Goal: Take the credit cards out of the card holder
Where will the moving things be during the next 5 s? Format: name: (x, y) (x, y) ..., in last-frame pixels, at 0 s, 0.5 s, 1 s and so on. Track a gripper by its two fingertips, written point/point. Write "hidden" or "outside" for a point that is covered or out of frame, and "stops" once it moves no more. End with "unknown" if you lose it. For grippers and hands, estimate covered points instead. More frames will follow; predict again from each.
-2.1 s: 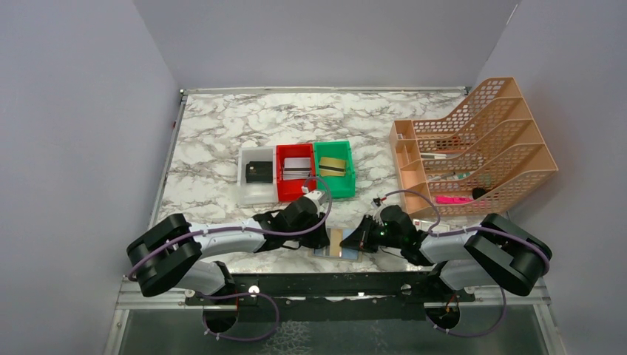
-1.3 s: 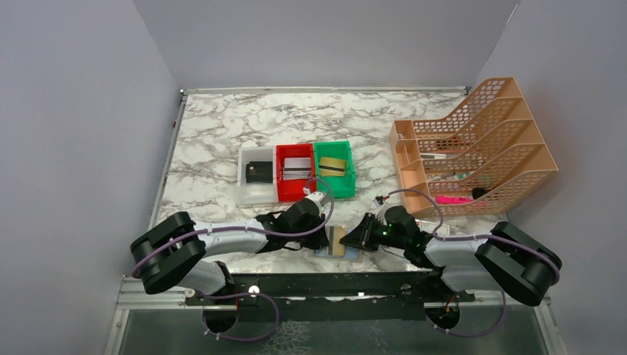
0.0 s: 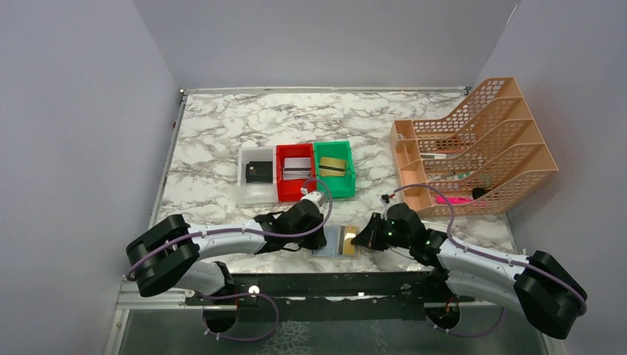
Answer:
gold credit card: (348, 240) (346, 240) (346, 240) (350, 237) (354, 234) (356, 232) (353, 221) (347, 197) (335, 172) (330, 167) (326, 171)
robot's left gripper: (323, 241)/(326, 242) (335, 234)/(344, 237) (336, 245)/(339, 246) (336, 245)/(338, 246) (330, 245)/(332, 246) (318, 238)/(330, 242) (287, 219)/(309, 221) (258, 201)/(287, 201) stops
robot's right gripper: (353, 240)/(354, 240) (349, 240)/(350, 240) (349, 241)/(351, 242) (346, 240)/(346, 240) (356, 235)/(356, 235) (358, 233)/(358, 233) (356, 222)/(356, 222) (350, 199)/(350, 199) (338, 172)/(338, 172) (340, 162)/(341, 162) (338, 162)/(339, 161)

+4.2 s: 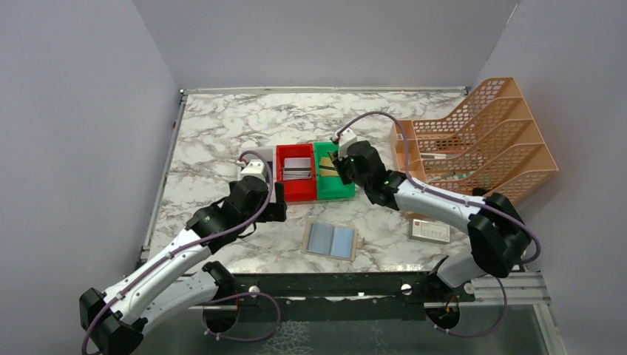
robot's right gripper: (337, 166)/(338, 166) (340, 162)/(340, 162) (338, 164)/(339, 163) (339, 174)/(341, 171) (339, 172)/(346, 164) (340, 164)/(346, 161) (333, 186)/(335, 185) (334, 175)/(336, 175) (340, 175)/(342, 175) (336, 180)/(346, 179) (325, 240)/(340, 235)

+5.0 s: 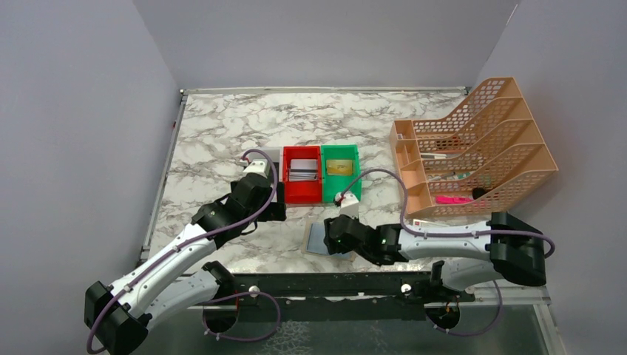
robot's left gripper: (255, 205)/(284, 206) (255, 205)/(284, 206) (255, 205)/(284, 206) (256, 205)/(284, 207) (284, 217)/(307, 219) (305, 232)/(321, 233) (315, 238)/(330, 239) (325, 237)/(336, 237) (338, 233)/(348, 234) (343, 229)/(355, 229) (351, 222)/(365, 223)
robot's right gripper: (325, 239)/(340, 235) (309, 240)/(330, 235) (315, 239)/(326, 237) (322, 242)/(327, 240) (318, 243)/(322, 241) (318, 243)/(322, 242) (320, 245)/(324, 244) (326, 244)/(333, 243) (339, 240)/(348, 239) (351, 236)/(360, 237) (355, 235)/(363, 235)

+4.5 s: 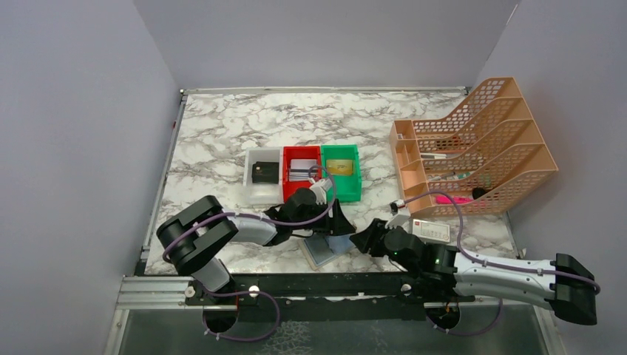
robot's left gripper: (344, 229)/(355, 229) (351, 222)/(365, 223) (330, 214)/(348, 216) (278, 215)/(303, 212) (265, 219)/(292, 215) (265, 217)/(291, 213) (270, 218)/(296, 216) (286, 223)/(308, 223) (307, 230)/(322, 230) (308, 235)/(320, 233) (313, 237)/(319, 236)
robot's right gripper: (351, 236)/(360, 237) (355, 235)/(363, 235) (344, 243)/(353, 241) (317, 242)/(326, 237) (311, 248)/(325, 239) (311, 244)/(316, 242) (316, 244)/(317, 243) (321, 235)/(321, 235) stops

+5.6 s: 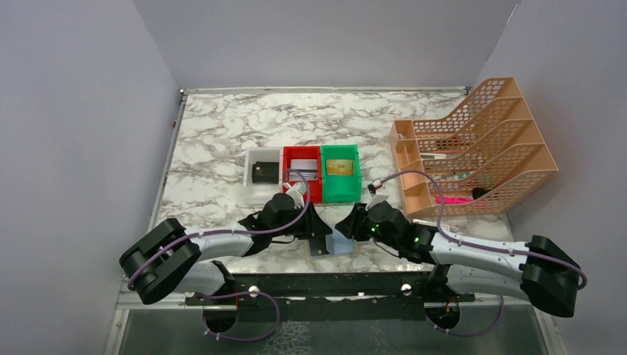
robot's left gripper: (328, 231)/(332, 230) (339, 233)/(350, 233) (337, 230)/(350, 231) (325, 229)/(341, 231) (325, 233)/(341, 235) (331, 235)/(343, 237) (333, 238)/(339, 239) (335, 241)/(335, 241) stops
robot's right gripper: (337, 225)/(343, 225) (353, 225)/(362, 226) (349, 226)/(357, 226) (344, 239)/(352, 239) (343, 237)/(350, 238) (343, 236)/(350, 238) (342, 236)/(350, 238) (343, 236)/(350, 238) (343, 236)/(351, 238) (341, 236)/(348, 238) (336, 235)/(343, 237)

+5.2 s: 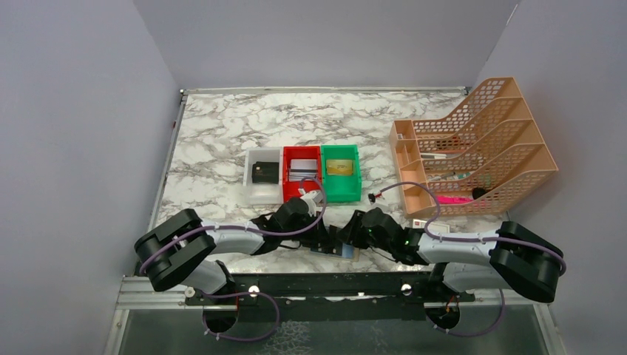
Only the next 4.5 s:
black credit card: (335, 240) (319, 228) (302, 212) (306, 216) (313, 222) (313, 224) (315, 225) (315, 213) (297, 186) (267, 171)
robot's left gripper: (333, 243)/(334, 243) (319, 230)/(319, 230) (295, 215)/(295, 215) (307, 226)/(307, 226) (311, 225)/(311, 225) (311, 227)/(311, 227) (305, 222)/(312, 225) (267, 191)/(291, 189) (218, 181)/(248, 175) (190, 184)/(218, 171)
robot's right gripper: (337, 235)/(344, 237) (341, 234)/(349, 236) (336, 232)/(347, 231) (325, 230)/(337, 226) (314, 231)/(321, 227) (316, 224)/(317, 223) (319, 226)/(319, 226) (321, 213)/(321, 213) (305, 186)/(305, 186) (269, 172)/(269, 172)

